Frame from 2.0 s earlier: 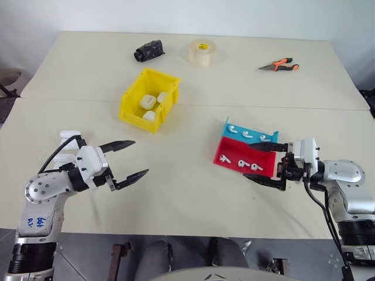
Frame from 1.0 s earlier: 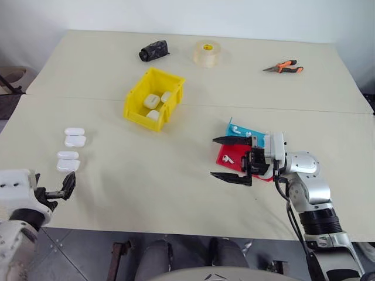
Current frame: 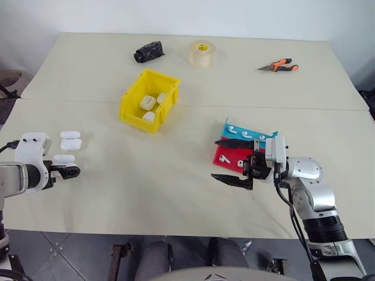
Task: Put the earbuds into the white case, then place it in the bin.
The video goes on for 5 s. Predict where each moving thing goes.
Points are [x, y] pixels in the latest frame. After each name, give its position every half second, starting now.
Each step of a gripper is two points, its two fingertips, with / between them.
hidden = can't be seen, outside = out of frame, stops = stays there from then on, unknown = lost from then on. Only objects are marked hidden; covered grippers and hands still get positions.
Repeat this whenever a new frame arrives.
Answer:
white earbud case: [64, 165] [67, 164] [100, 154] [198, 170] [214, 175] [211, 175] [208, 174] [207, 172] stops
left gripper: [63, 166]/[80, 170] [69, 166]/[81, 169] [96, 153]/[115, 161] [195, 159]/[207, 186] [213, 162]/[222, 190] [209, 163]/[219, 191] [205, 162]/[217, 189] [204, 160]/[216, 186] stops
right gripper: [214, 142]/[211, 174] [216, 143]/[212, 176] [229, 142]/[221, 173] [288, 152]/[273, 178] [287, 152]/[272, 179] [257, 156]/[250, 183] [256, 157]/[249, 181] [259, 160]/[254, 180] [259, 162]/[256, 176] [260, 163]/[258, 173] [257, 163]/[255, 170]

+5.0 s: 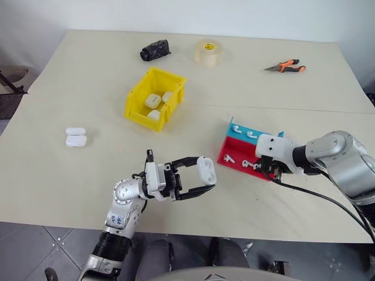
white earbud case: [206, 171] [198, 163] [198, 158] [198, 155] [199, 156] [200, 156] [187, 165] [194, 164] [199, 166] [198, 164] [198, 162]
white earbud: [258, 167] [239, 163] [221, 152] [206, 145] [204, 148] [203, 150] [189, 159] [196, 158] [201, 159] [200, 157] [200, 155]
left gripper: [203, 159]/[215, 185] [196, 153]/[207, 179] [196, 150]/[207, 175] [196, 148]/[207, 173] [197, 148]/[208, 173] [197, 149]/[209, 174] [184, 155]/[196, 180] [190, 154]/[203, 180] [196, 155]/[209, 181] [195, 154]/[208, 179] [194, 152]/[208, 176]
right gripper: [257, 163]/[255, 170] [236, 158]/[233, 167] [219, 146]/[214, 155] [204, 137]/[198, 146] [209, 136]/[203, 157] [214, 135]/[207, 167] [289, 148]/[276, 173] [271, 121]/[261, 145] [267, 120]/[262, 141] [265, 127]/[264, 145] [266, 129]/[266, 146]

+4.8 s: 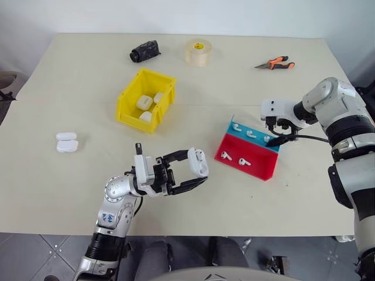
white earbud case: [198, 163] [198, 162] [198, 161] [198, 159] [197, 149] [196, 141] [198, 140] [198, 140] [198, 140] [192, 141] [180, 142]
white earbud: [200, 156] [200, 155] [200, 154] [200, 152] [199, 142] [198, 134] [200, 134] [201, 133] [201, 134] [194, 135] [183, 137]
white earbud: [268, 140] [269, 140] [268, 140] [258, 131] [235, 128] [218, 133] [211, 134] [207, 138] [206, 142] [198, 144] [185, 148]
left gripper: [194, 152]/[208, 177] [195, 151]/[209, 176] [195, 151]/[209, 175] [195, 149]/[208, 174] [193, 140]/[207, 165] [192, 133]/[207, 157] [194, 133]/[208, 157] [195, 134]/[209, 157] [195, 134]/[209, 157] [189, 135]/[202, 157] [178, 136]/[190, 157]
right gripper: [265, 128]/[265, 146] [267, 131]/[267, 146] [267, 134]/[266, 144] [257, 128]/[255, 135] [233, 124]/[230, 133] [215, 129]/[211, 137] [208, 129]/[204, 137] [205, 133]/[201, 142] [204, 136]/[201, 146] [214, 137]/[210, 149] [230, 139]/[224, 155]

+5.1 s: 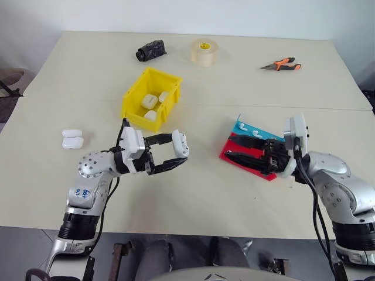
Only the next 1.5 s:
white earbud case: [180, 144] [199, 155] [187, 146] [129, 118]
left gripper: [178, 136]/[187, 159] [197, 145]/[204, 167] [183, 137]/[193, 159] [123, 116]/[140, 124]
right gripper: [229, 137]/[224, 153] [190, 146]/[189, 151] [223, 148]/[222, 152] [247, 126]/[231, 155]

